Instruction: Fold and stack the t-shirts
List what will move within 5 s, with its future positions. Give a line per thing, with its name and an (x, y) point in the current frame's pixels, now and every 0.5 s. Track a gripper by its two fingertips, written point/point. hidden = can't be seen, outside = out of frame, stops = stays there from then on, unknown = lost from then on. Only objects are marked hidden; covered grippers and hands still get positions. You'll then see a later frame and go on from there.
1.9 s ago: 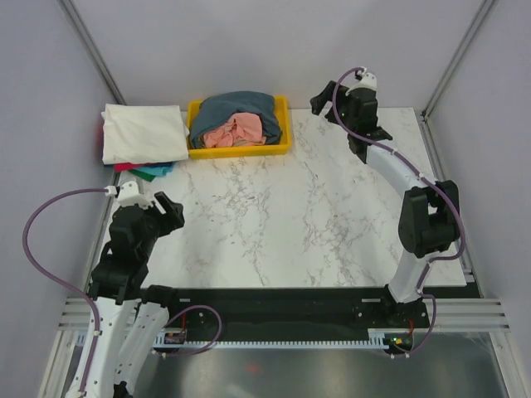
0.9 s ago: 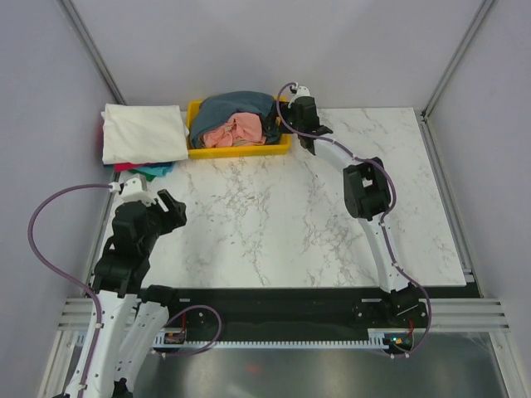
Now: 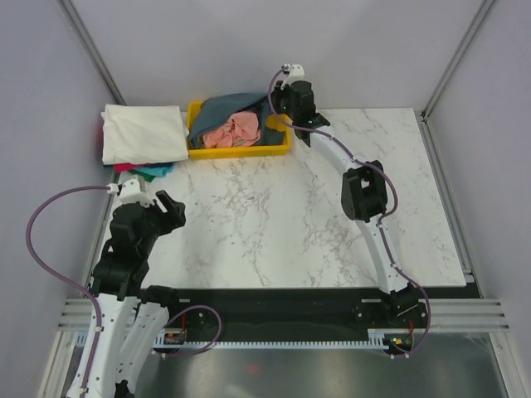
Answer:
slate blue t-shirt: (237, 113) (308, 134) (348, 228) (348, 229) (339, 229) (294, 227) (268, 236) (267, 240) stops
pink t-shirt: (235, 130) (247, 129) (256, 129) stops
robot's left gripper: (161, 211)/(182, 204) (161, 210)/(182, 203) (177, 210)/(196, 206) (185, 209)/(202, 206) (185, 208)/(203, 206) (184, 207)/(202, 205) (186, 209)/(203, 206) (181, 209)/(200, 205) (161, 210)/(184, 203) stops
robot's right gripper: (267, 96)/(267, 96) (323, 68)/(357, 66) (359, 170)/(390, 179) (313, 210)/(340, 212) (309, 219)/(316, 219) (273, 186)/(273, 186) (307, 248)/(333, 243) (239, 243)/(256, 233) (237, 258)/(248, 250) (250, 250)/(256, 246) (256, 238)/(256, 238)

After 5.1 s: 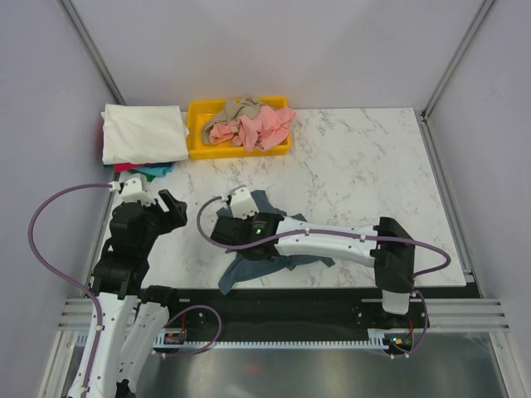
slate blue t-shirt: (267, 240) (267, 240) (267, 229) (275, 221) (294, 230) (314, 239) (316, 240) (310, 237) (297, 238) (290, 244) (284, 240)
robot's left gripper: (161, 210)/(184, 203) (162, 210)/(184, 203) (162, 210)/(185, 203) (164, 210)/(186, 204) (204, 217)/(219, 216) (283, 261)/(296, 272) (296, 267)/(310, 278) (301, 258)/(301, 258) (221, 209)/(221, 209) (193, 221)/(193, 221) (181, 211)/(181, 211)
robot's right gripper: (259, 231)/(259, 231) (268, 229)/(285, 224) (250, 214)/(250, 214) (336, 206)/(367, 210) (335, 219)/(364, 222) (349, 212)/(377, 221) (350, 211)/(379, 220) (349, 212)/(377, 220) (341, 221)/(368, 229) (313, 253)/(333, 256) (323, 235)/(346, 245)

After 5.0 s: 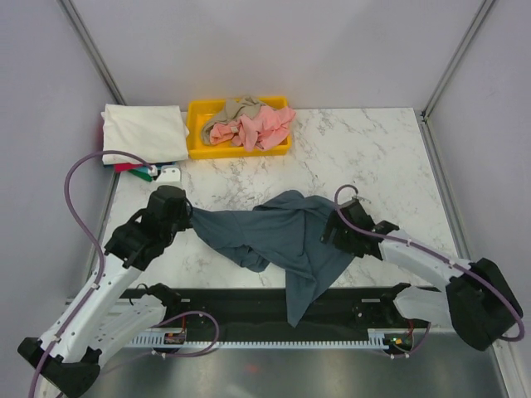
slate blue t-shirt: (284, 241) (292, 222) (292, 222) (292, 222) (292, 222) (246, 209) (282, 222) (292, 243) (298, 254) (313, 260) (315, 261)
robot's left gripper: (182, 211)/(182, 211) (182, 213)/(182, 213) (187, 213)/(187, 213) (188, 213)/(188, 213) (188, 212)/(188, 212) (147, 166)/(147, 166) (69, 167)/(69, 167) (64, 194)/(64, 194) (204, 128)/(211, 129) (187, 168)/(210, 167) (222, 227)/(233, 228)
robot's right gripper: (322, 240)/(345, 249) (328, 168)/(350, 177) (339, 227)/(360, 239) (338, 258)/(356, 268) (347, 268)/(347, 268) (372, 164)/(372, 164) (474, 151)/(474, 151) (521, 183)/(521, 183) (372, 159)/(398, 163) (375, 173)/(406, 180) (294, 196)/(315, 190)

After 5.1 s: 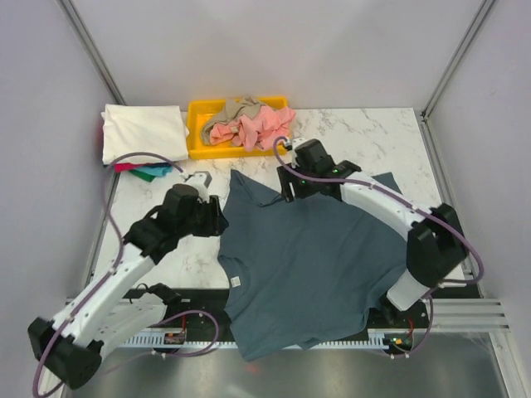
slate blue t-shirt: (315, 261) (315, 261) (315, 261) (315, 261) (312, 258) (312, 258) (312, 246) (311, 232) (314, 229) stops
robot's left gripper: (215, 222)/(227, 222) (170, 214)/(185, 213) (172, 216)/(187, 214) (172, 216)/(187, 214) (173, 216)/(188, 215) (208, 218)/(222, 217) (246, 222)/(258, 222) (236, 167)/(247, 165) (252, 195)/(268, 198) (246, 300)/(261, 304) (254, 317)/(264, 320)
robot's right gripper: (284, 195)/(302, 188) (259, 204)/(272, 194) (261, 202)/(268, 196) (267, 195)/(267, 195) (282, 157)/(301, 150) (327, 165)/(353, 165) (351, 200)/(375, 210) (340, 166)/(360, 178) (349, 162)/(373, 172) (362, 181)/(388, 193) (361, 190)/(387, 202)

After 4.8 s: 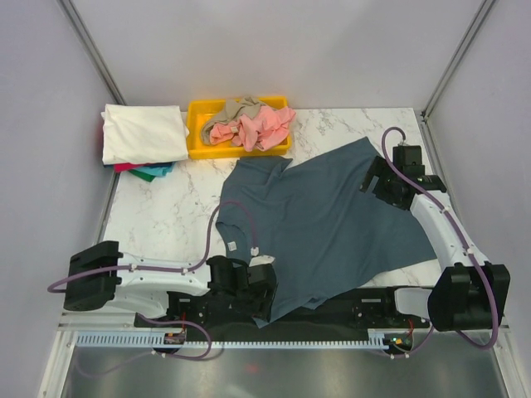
slate blue t-shirt: (314, 229) (316, 225) (322, 207) (322, 206) (322, 206) (322, 206) (322, 206) (322, 206) (322, 206) (321, 209) (320, 223)
robot's left gripper: (250, 313)/(269, 319) (273, 290)/(273, 290) (249, 210)/(269, 209) (251, 239)/(264, 241) (258, 250)/(269, 251) (256, 251)/(272, 252) (251, 253)/(266, 254) (260, 248)/(270, 249) (264, 249)/(264, 249) (264, 245)/(264, 245) (254, 314)/(254, 314)
robot's right gripper: (362, 188)/(388, 200) (361, 192)/(387, 203) (359, 189)/(385, 200) (358, 194)/(384, 204) (358, 196)/(383, 206) (358, 197)/(383, 207) (358, 198)/(383, 207) (357, 198)/(383, 208) (357, 198)/(383, 208) (356, 198)/(381, 208) (343, 195)/(366, 203)

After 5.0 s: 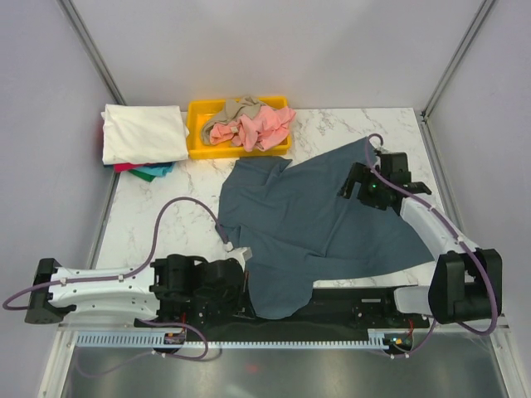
slate blue t-shirt: (319, 224) (319, 224) (311, 223) (295, 218) (295, 218) (295, 218) (295, 218) (294, 214) (294, 205) (295, 198) (294, 196)
robot's left gripper: (255, 315)/(255, 315) (276, 320)/(276, 320) (264, 319)/(264, 319) (245, 313)/(245, 313) (240, 300)/(240, 300) (248, 293)/(248, 293) (250, 290)/(250, 290) (248, 283)/(248, 283) (237, 235)/(237, 235) (226, 208)/(226, 208) (213, 194)/(213, 194)
robot's right gripper: (338, 194)/(361, 201) (252, 201)/(273, 197) (226, 177)/(246, 174) (226, 173)/(245, 170) (337, 150)/(362, 160) (397, 235)/(412, 260) (398, 256)/(399, 257) (406, 236)/(406, 236) (398, 212)/(398, 212) (391, 185)/(391, 185) (385, 182)/(385, 182)

